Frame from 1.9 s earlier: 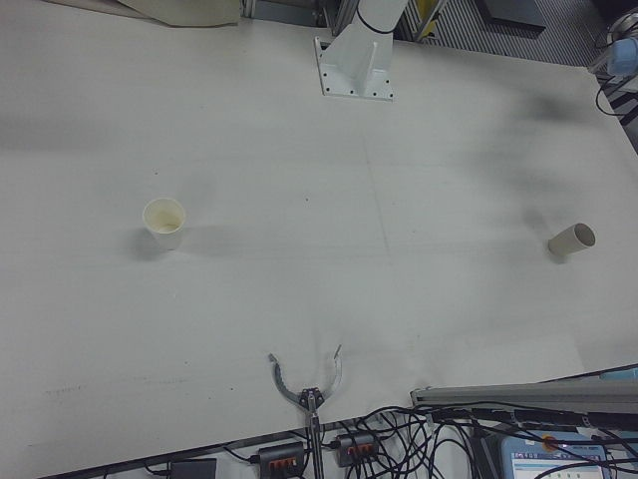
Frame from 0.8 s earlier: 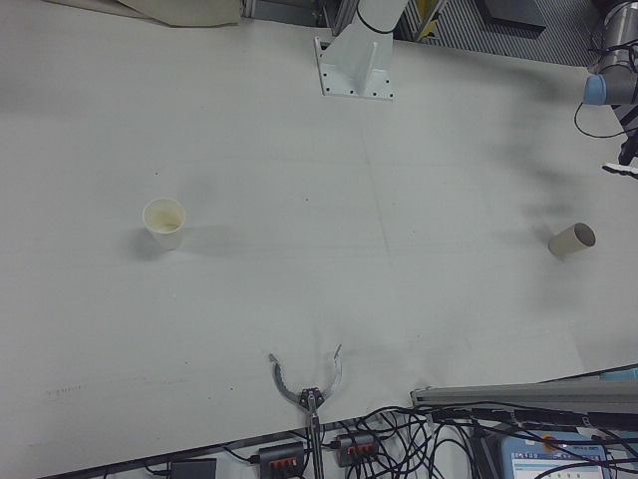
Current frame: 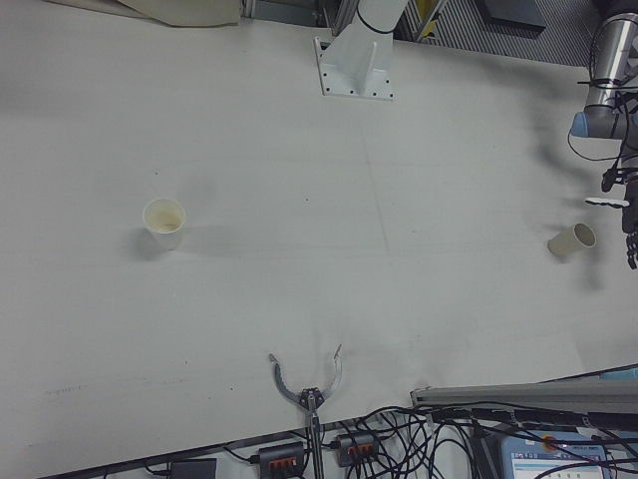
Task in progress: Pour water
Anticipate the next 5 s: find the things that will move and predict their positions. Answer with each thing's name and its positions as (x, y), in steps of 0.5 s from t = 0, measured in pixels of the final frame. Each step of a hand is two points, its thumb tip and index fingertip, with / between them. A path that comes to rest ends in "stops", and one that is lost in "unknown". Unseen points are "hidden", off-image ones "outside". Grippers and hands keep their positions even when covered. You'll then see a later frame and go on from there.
beige paper cup: (571, 239) (571, 239) (571, 239) (571, 239) (571, 239) (570, 239) (570, 239) (574, 231) (582, 216) (590, 201) (593, 193)
right robot hand: (586, 201)/(634, 263) (571, 200)/(619, 266) (564, 204)/(609, 268) (559, 210)/(599, 269) (555, 215)/(590, 270) (554, 215)/(579, 265) (552, 220)/(575, 253) (555, 217)/(576, 240) (563, 204)/(584, 223) (571, 192)/(593, 207) (572, 184)/(596, 198)

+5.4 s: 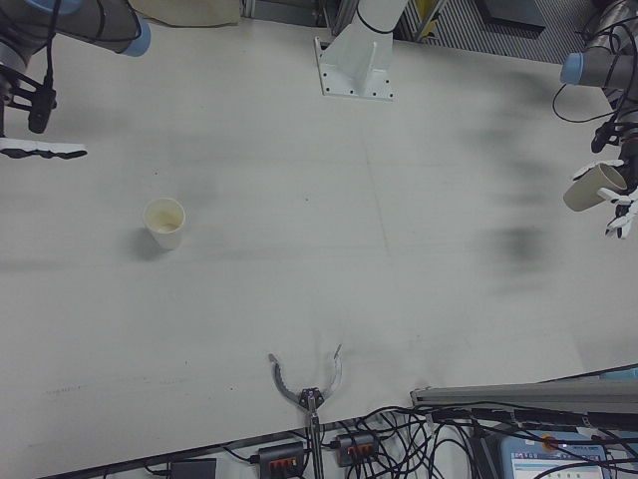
left robot hand: (86, 151)/(0, 254) (128, 160)/(56, 262) (167, 169)/(106, 268) (160, 171)/(81, 254) (162, 174)/(78, 246) (179, 181)/(111, 248) (191, 188)/(132, 253) (199, 194)/(147, 257) stops

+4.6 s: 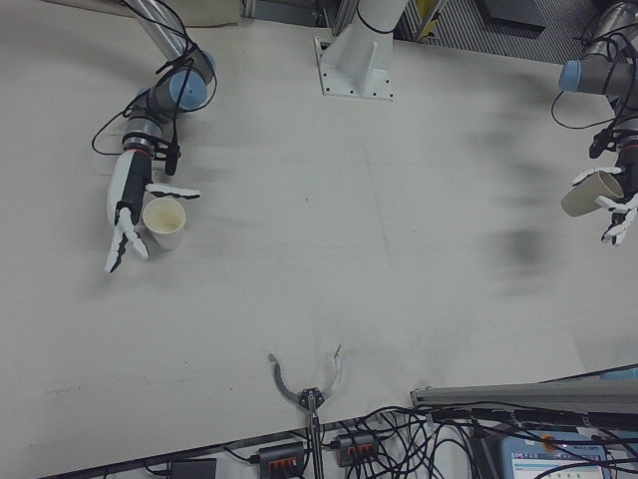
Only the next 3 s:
beige paper cup: (591, 194) (591, 194) (590, 194) (590, 194) (587, 191) (584, 188) (581, 186)
left robot hand: (199, 195)/(147, 257) (199, 197)/(150, 257) (199, 200)/(154, 257) (198, 203)/(158, 256) (199, 203)/(162, 249) (200, 204)/(166, 241) (200, 205)/(169, 236)
right robot hand: (572, 184)/(596, 200) (572, 184)/(596, 200) (572, 184)/(595, 200) (571, 184)/(595, 200) (567, 181)/(591, 196) (564, 177)/(588, 191) (561, 175)/(585, 188)

